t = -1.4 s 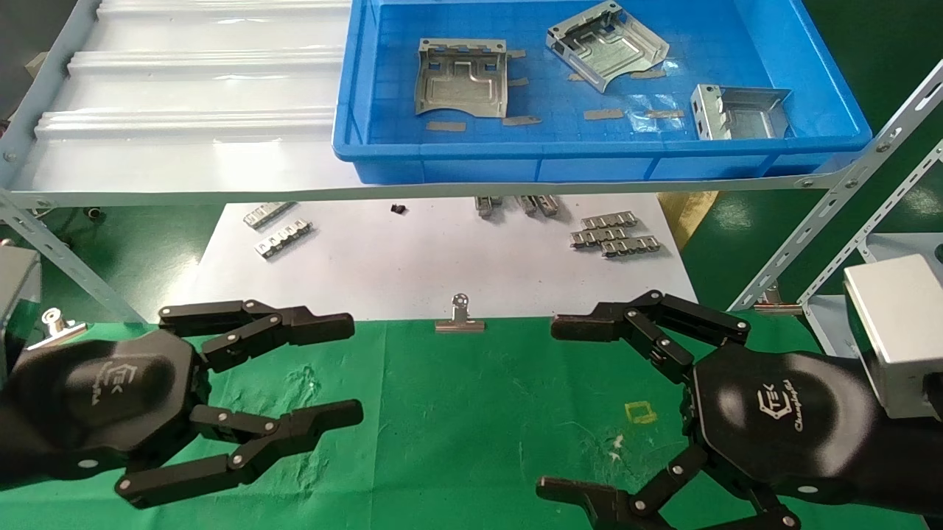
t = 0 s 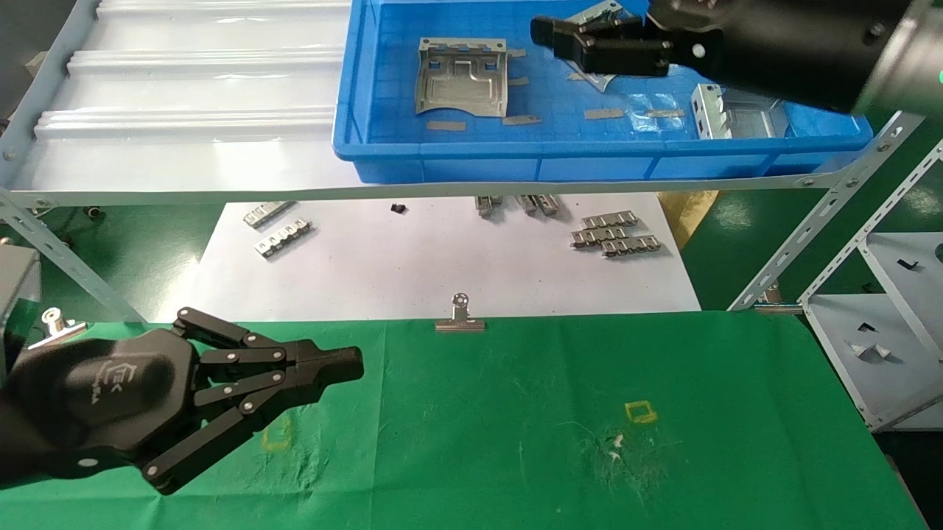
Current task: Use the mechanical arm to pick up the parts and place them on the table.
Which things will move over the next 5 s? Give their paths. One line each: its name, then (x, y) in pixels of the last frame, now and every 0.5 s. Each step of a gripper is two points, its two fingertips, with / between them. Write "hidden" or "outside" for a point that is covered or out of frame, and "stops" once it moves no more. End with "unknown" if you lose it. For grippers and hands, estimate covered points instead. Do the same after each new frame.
silver metal bracket: (607, 46) (607, 46) (607, 46) (607, 46) (616, 43) hidden (616, 0) (632, 74) (644, 196) (634, 318) (632, 390)
robot's left gripper: (337, 407)/(337, 401) (337, 407)/(337, 401) (337, 412)/(337, 395) (332, 435)/(332, 376) (319, 463)/(320, 356) (311, 475)/(314, 349) stops
robot's right gripper: (531, 56)/(581, 14) (564, 51)/(619, 22) (558, 73)/(606, 45) (548, 79)/(576, 61) (567, 78)/(577, 72) (580, 30)/(583, 28) (570, 22)/(572, 20) (598, 146)/(599, 143) (604, 294)/(604, 290) (625, 434)/(624, 430) (643, 463)/(642, 460)

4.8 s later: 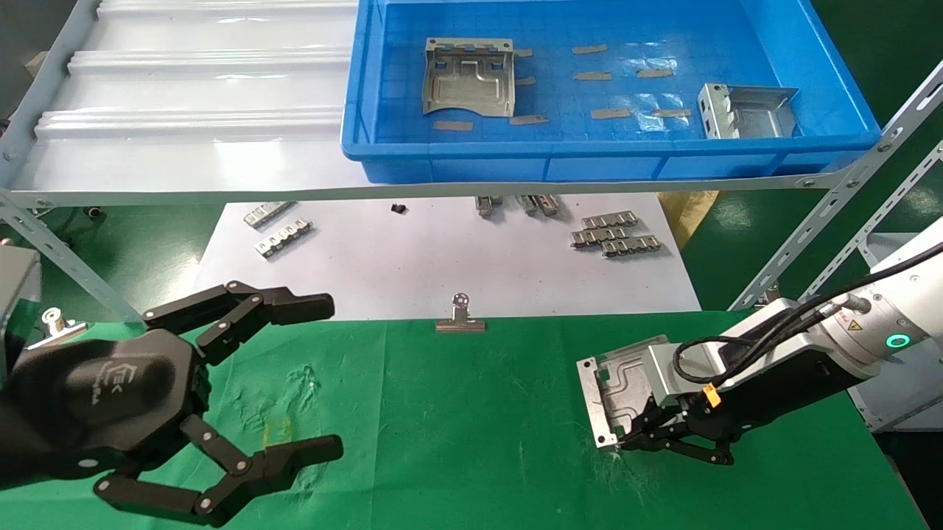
silver metal bracket: (628, 392) (638, 387) (644, 388) stops
robot's right gripper: (639, 460)/(638, 456) (644, 457)/(643, 453) (649, 447)/(648, 444) (658, 444)/(656, 437) (647, 433)/(641, 406) (631, 451)/(619, 396) (559, 469)/(555, 397) (518, 464)/(523, 383) (518, 464)/(527, 365) (542, 508)/(548, 373) (545, 515)/(551, 376)

